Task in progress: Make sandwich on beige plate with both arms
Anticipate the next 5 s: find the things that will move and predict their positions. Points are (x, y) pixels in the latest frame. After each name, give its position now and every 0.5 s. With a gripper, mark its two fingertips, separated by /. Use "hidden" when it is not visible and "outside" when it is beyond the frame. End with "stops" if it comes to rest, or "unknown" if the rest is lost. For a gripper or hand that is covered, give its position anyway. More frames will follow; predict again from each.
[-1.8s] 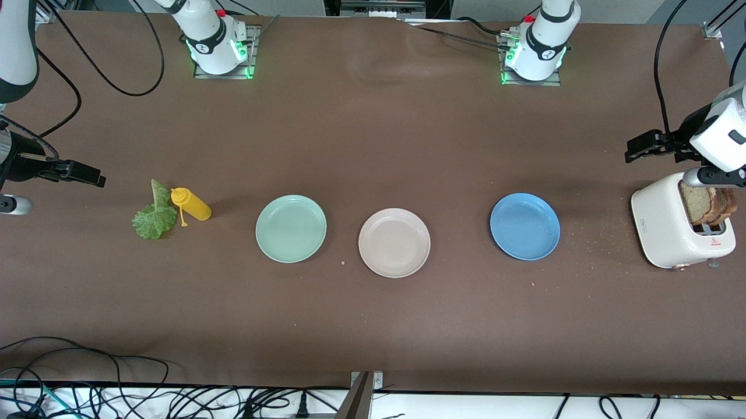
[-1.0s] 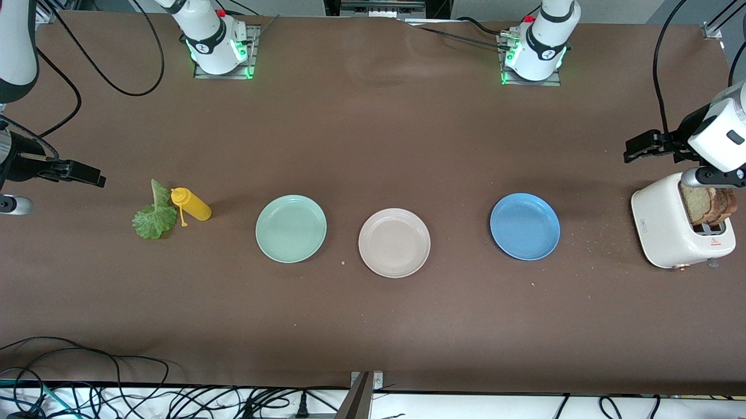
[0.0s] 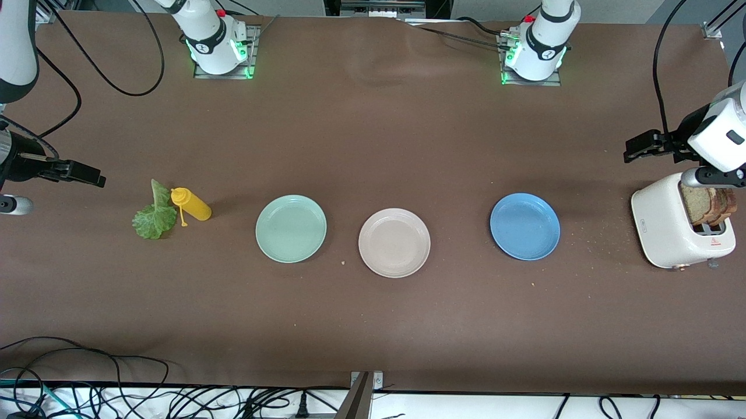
robot's left gripper: (627, 157)/(673, 158) (627, 157)/(673, 158) (627, 157)/(673, 158) (627, 157)/(673, 158) (627, 157)/(673, 158) (627, 157)/(673, 158) (627, 157)/(673, 158) (627, 157)/(673, 158) (643, 164)/(689, 162) (660, 193)/(704, 188) (666, 202)/(708, 196)

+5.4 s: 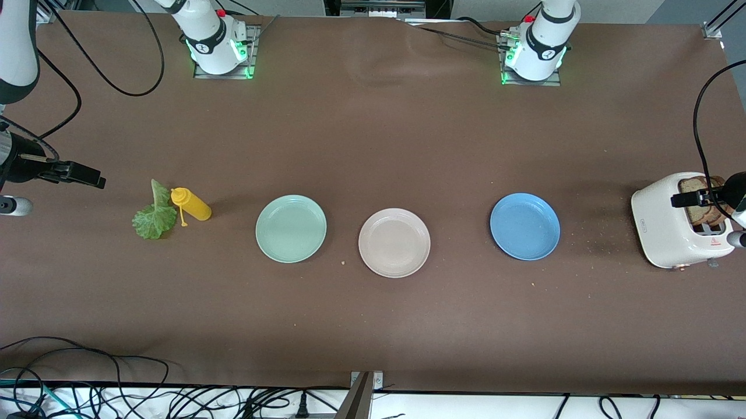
bread slice: (695, 204) (695, 204) (695, 204) (695, 204) (695, 204) (695, 204) (695, 204) (695, 203) (697, 202) (703, 200) (709, 195)
robot's left gripper: (674, 201)/(717, 196) (707, 203)/outside (707, 200)/outside (689, 201)/(731, 199) (686, 201)/(726, 199) (682, 201)/(722, 200) (679, 202)/(717, 201) (688, 198)/(711, 199) (706, 193)/(712, 194) (713, 191)/(719, 191) (723, 183)/(727, 184)

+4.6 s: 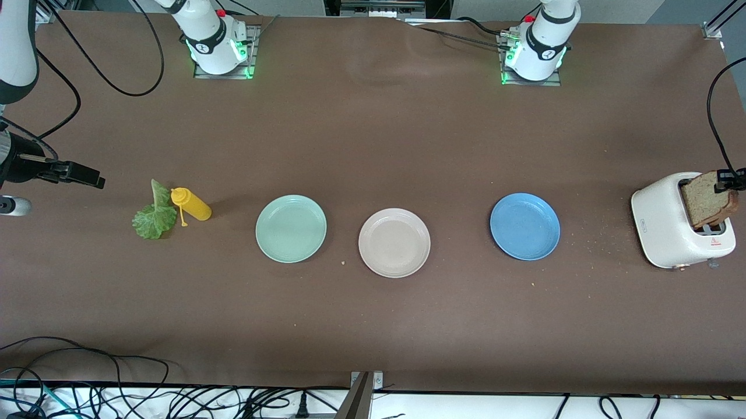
bread slice: (704, 199) (709, 193) (656, 198) (549, 195) (490, 206) (431, 218) (405, 234) (402, 239) stops
robot's left gripper: (717, 189)/(722, 189) (724, 181)/(729, 181) (670, 187)/(673, 187) (566, 186)/(568, 187) (495, 192)/(497, 193) (442, 210)/(444, 211) (415, 226)/(416, 227) (412, 232)/(414, 232) (410, 232)/(420, 236) (425, 239)/(443, 246) (468, 247)/(491, 255)
robot's right gripper: (59, 179)/(100, 184) (59, 179)/(100, 184) (59, 179)/(100, 184) (59, 179)/(100, 184) (59, 179)/(100, 184) (59, 179)/(100, 184) (59, 179)/(100, 184) (59, 179)/(100, 184) (56, 178)/(97, 184) (60, 185)/(99, 191) (77, 199)/(113, 206)

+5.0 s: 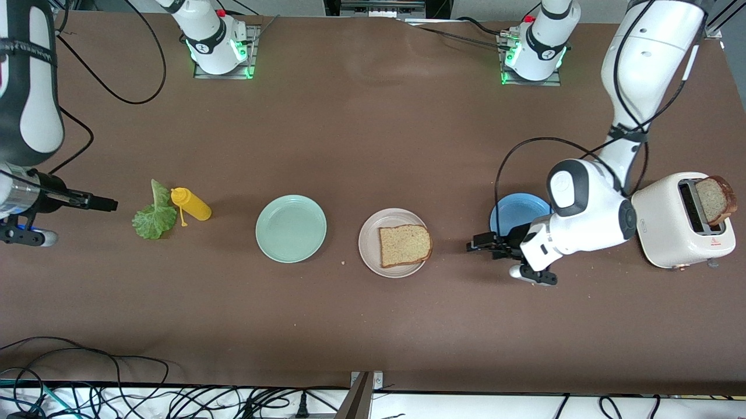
green lettuce leaf: (155, 214) (155, 214) (155, 214) (155, 214) (152, 215) (147, 218) (126, 223) (105, 228) (188, 241) (277, 254) (346, 253)
robot's left gripper: (469, 247)/(493, 255) (543, 235)/(570, 239) (622, 212)/(656, 213) (641, 182)/(677, 183) (633, 172)/(671, 176) (632, 166)/(674, 172) (632, 160)/(677, 165) (628, 161)/(672, 166) (628, 161)/(673, 166) (631, 162)/(677, 167) (633, 164)/(679, 169)
robot's right gripper: (78, 199)/(114, 207) (105, 205)/(137, 212) (125, 200)/(154, 207) (135, 198)/(164, 205) (144, 199)/(164, 204) (153, 202)/(156, 202) (135, 206)/(136, 207) (110, 206)/(112, 206) (189, 216)/(190, 215) (277, 230)/(279, 230) (339, 231)/(340, 230)

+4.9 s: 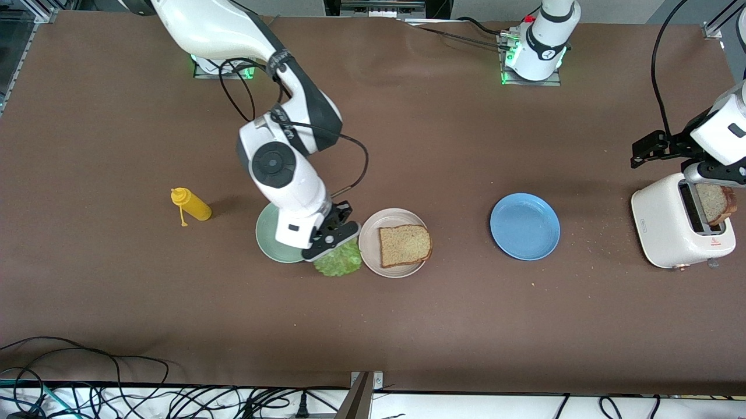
green lettuce leaf: (338, 254) (382, 250) (406, 245) stops
robot's right gripper: (332, 232)/(333, 231) (370, 233)/(371, 232) (390, 235)/(390, 234) (391, 236)/(395, 231) (383, 245)/(398, 224) (334, 249)/(361, 225) (193, 257)/(232, 242) (98, 246)/(138, 234) (95, 224)/(113, 202) (137, 216)/(143, 186) (158, 212)/(160, 181)

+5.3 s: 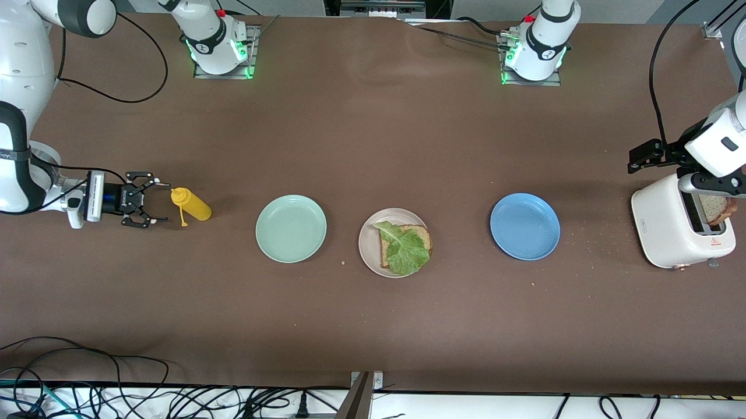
yellow mustard bottle: (191, 204) (191, 204) (192, 204) (210, 225) (227, 246) (254, 257) (302, 253) (337, 240) (336, 234) stops
robot's right gripper: (167, 217)/(170, 186) (187, 222)/(190, 192) (202, 223)/(204, 197) (216, 228)/(217, 218) (239, 252)/(240, 245) (260, 260)/(261, 253) (294, 255)/(295, 249) (317, 243)/(318, 237) (324, 237)/(325, 233) (320, 235)/(320, 231) (317, 236)/(318, 232)

